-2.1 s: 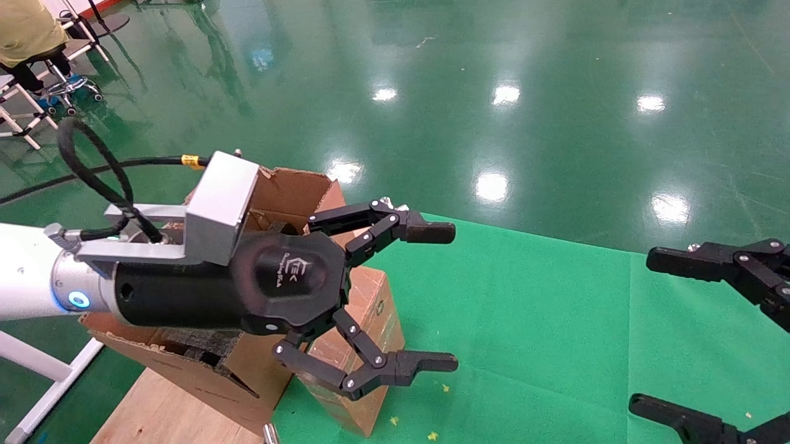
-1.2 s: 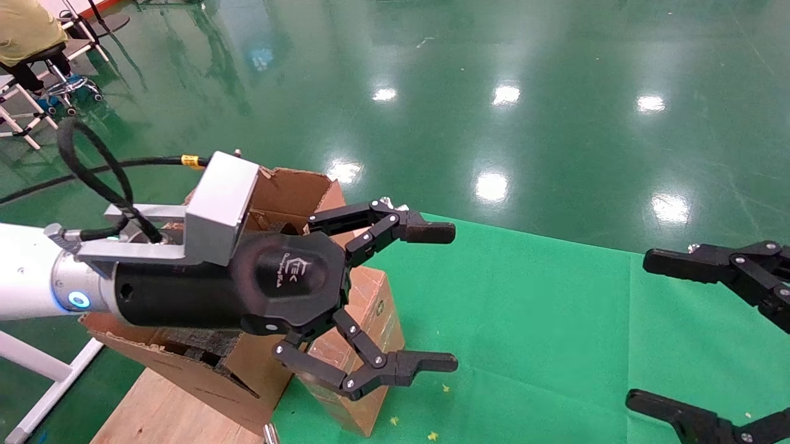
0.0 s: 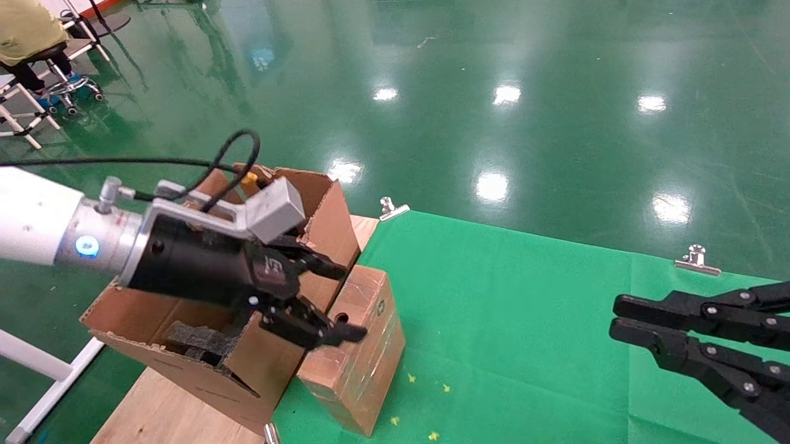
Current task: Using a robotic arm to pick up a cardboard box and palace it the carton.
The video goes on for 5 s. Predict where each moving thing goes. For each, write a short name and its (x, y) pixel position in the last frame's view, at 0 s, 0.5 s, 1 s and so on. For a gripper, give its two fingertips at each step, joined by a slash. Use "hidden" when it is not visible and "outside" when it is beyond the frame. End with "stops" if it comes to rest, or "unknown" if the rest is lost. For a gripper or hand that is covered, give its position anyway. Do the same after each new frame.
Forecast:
small brown cardboard box: (353, 350) (353, 350) (353, 350) (353, 350) (353, 350) (358, 349) (362, 253) (227, 161) (166, 198) (166, 246) (175, 266)
robot's left gripper: (365, 336)/(355, 281) (358, 339)/(338, 296) (360, 357)/(337, 317) (365, 362)/(342, 321) (365, 359)/(345, 324) (365, 350)/(353, 331) (346, 224)/(341, 216) (215, 125)/(209, 120) (159, 191)/(152, 188) (153, 232)/(147, 229) (157, 250)/(151, 247)
robot's right gripper: (730, 373)/(732, 343) (729, 361)/(730, 354) (729, 361)/(730, 354) (729, 367)/(731, 348) (737, 396)/(742, 326) (757, 432)/(763, 308) outside/(775, 302) stops

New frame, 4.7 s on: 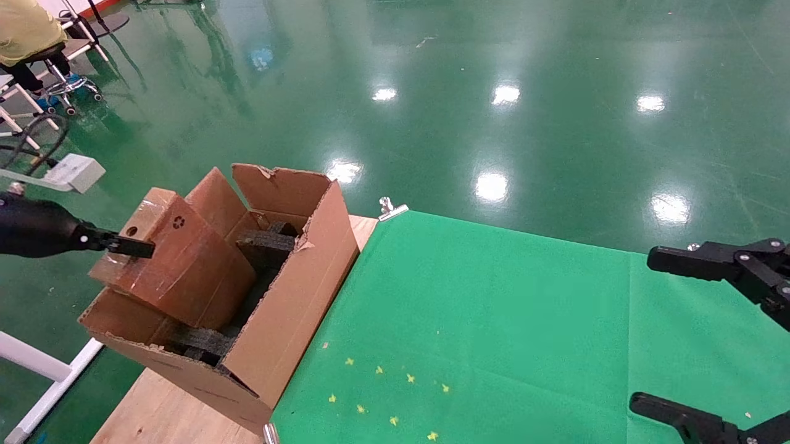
small brown cardboard box: (174, 261) (177, 271) (190, 277) (202, 284) (208, 291) (209, 292) (233, 310) (244, 319) stops
robot's left gripper: (156, 243)/(150, 241) (159, 251)/(153, 248) (177, 258)/(171, 256) (195, 268)/(190, 266) (202, 277)/(197, 275) (203, 278)/(196, 275) (207, 271)/(191, 265) (230, 218)/(202, 208) (312, 146)/(286, 141) (346, 125)/(327, 124) (371, 148)/(353, 131)

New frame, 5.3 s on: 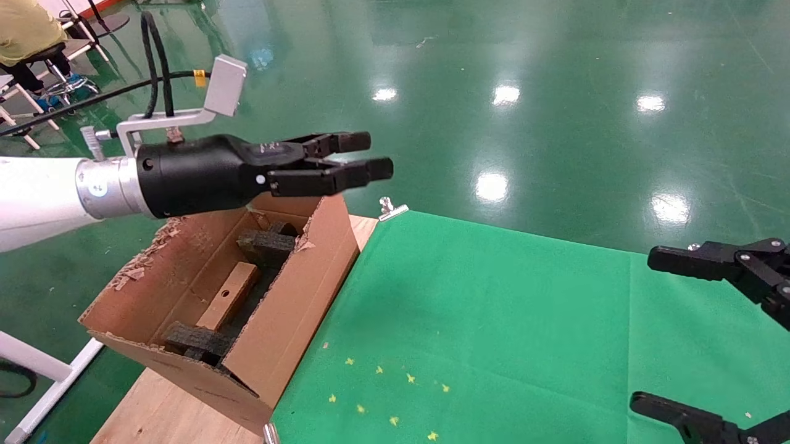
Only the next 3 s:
robot's left gripper: (386, 167)/(369, 139) (414, 219)/(401, 165) (440, 305)/(436, 215) (452, 367)/(454, 253) (450, 357)/(451, 246) stops

